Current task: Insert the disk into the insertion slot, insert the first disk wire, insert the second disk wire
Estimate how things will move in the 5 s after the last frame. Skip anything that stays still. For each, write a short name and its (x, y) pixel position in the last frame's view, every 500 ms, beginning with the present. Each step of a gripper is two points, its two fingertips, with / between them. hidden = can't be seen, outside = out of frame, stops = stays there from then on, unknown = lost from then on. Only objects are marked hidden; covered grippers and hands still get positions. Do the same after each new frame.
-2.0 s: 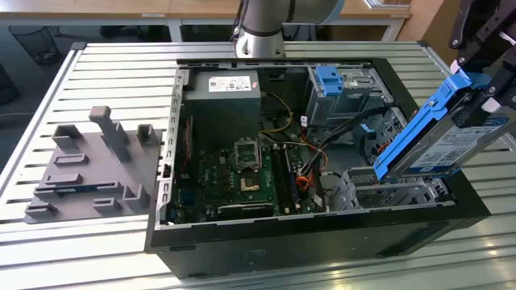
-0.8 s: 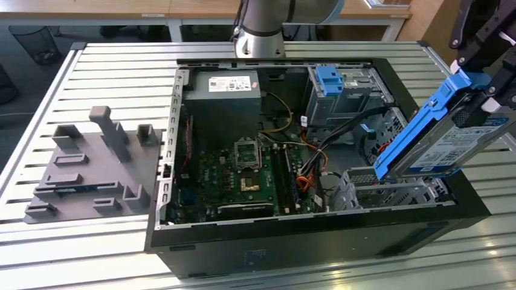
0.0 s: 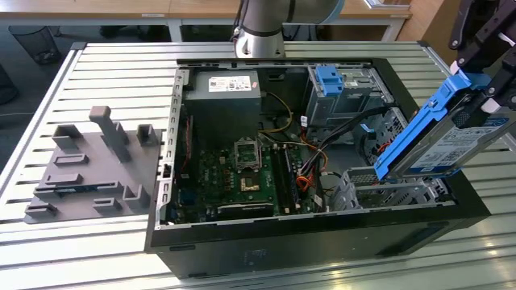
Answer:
hard disk in blue caddy: (451, 130) (451, 131) (451, 132) (452, 132) (451, 132) (450, 133) (442, 135) (435, 135) (430, 134) (426, 134) (424, 134)
gripper: (447, 101)/(463, 121) (446, 102)/(462, 121) (446, 102)/(462, 121) (447, 103)/(462, 122) (447, 104)/(463, 123) (444, 105)/(459, 125) (436, 108)/(450, 127) (428, 110)/(442, 129) (421, 109)/(435, 128) (418, 109)/(431, 127) (415, 110)/(428, 128)

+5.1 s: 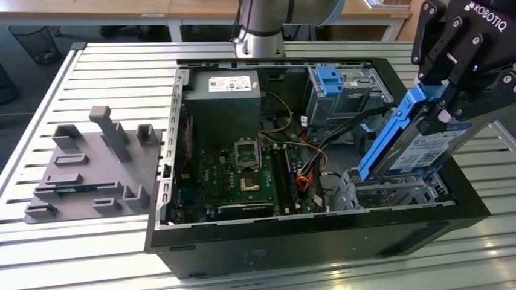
hard disk in blue caddy: (423, 135) (421, 136) (418, 137) (416, 138) (415, 139) (413, 140) (412, 141) (410, 143) (409, 144) stops
gripper: (415, 110)/(427, 128) (412, 112)/(424, 130) (409, 114)/(421, 132) (406, 116)/(417, 134) (404, 117)/(415, 135) (403, 118)/(414, 135) (402, 119)/(413, 137) (401, 120)/(411, 138) (400, 122)/(410, 139) (398, 124)/(409, 141) (397, 126)/(407, 143)

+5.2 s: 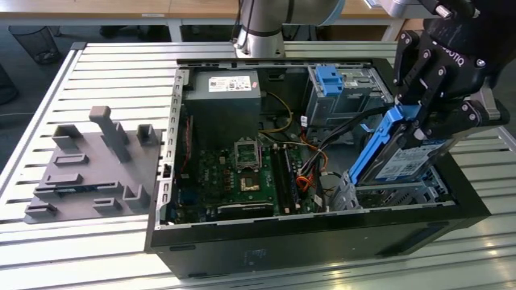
hard disk in blue caddy: (406, 148) (404, 150) (403, 152) (403, 152) (402, 153) (402, 153) (402, 154) (401, 155) (399, 157) stops
gripper: (396, 126)/(406, 143) (395, 128)/(405, 145) (394, 130)/(403, 147) (393, 131)/(403, 148) (393, 131)/(402, 148) (392, 132)/(402, 149) (392, 132)/(401, 149) (392, 133)/(401, 150) (390, 134)/(400, 151) (388, 138)/(397, 155) (388, 139)/(397, 155)

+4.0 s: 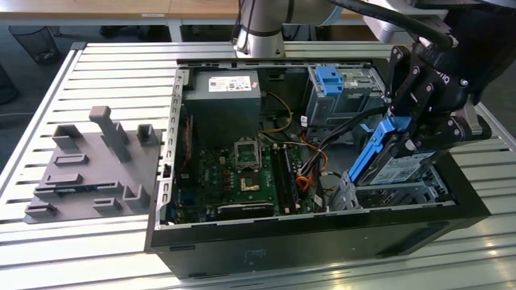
gripper: (390, 134)/(400, 151) (388, 138)/(397, 155) (388, 139)/(397, 155) (388, 139)/(397, 156) (387, 140)/(396, 156) (387, 140)/(396, 157) (386, 141)/(395, 158) (386, 141)/(395, 158) stops

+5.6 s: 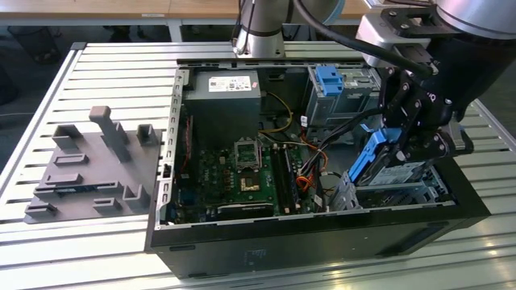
hard disk in blue caddy: (392, 166) (390, 168) (388, 170) (386, 173) (385, 175) (376, 188) (370, 197) stops
gripper: (383, 146)/(392, 163) (382, 148)/(391, 164) (381, 150)/(389, 166) (379, 153)/(386, 170) (377, 156)/(384, 172) (375, 155)/(384, 176) (373, 155)/(384, 180) (373, 160)/(381, 179) (374, 168)/(376, 173) stops

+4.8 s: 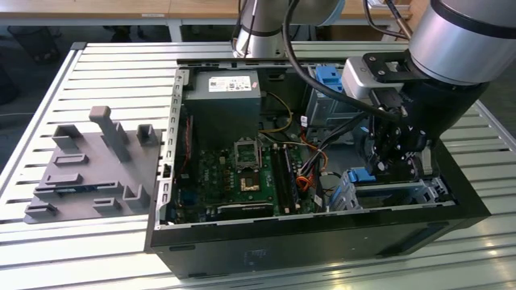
gripper: (375, 171)/(375, 171) (376, 171)/(376, 171) (379, 171)/(379, 171) (385, 170)/(385, 171) (393, 169)/(393, 170) (397, 169)/(397, 169) (400, 164)/(400, 164) (401, 159)/(401, 159) (403, 155)/(403, 156) (411, 152)/(411, 152) (412, 149)/(413, 150)

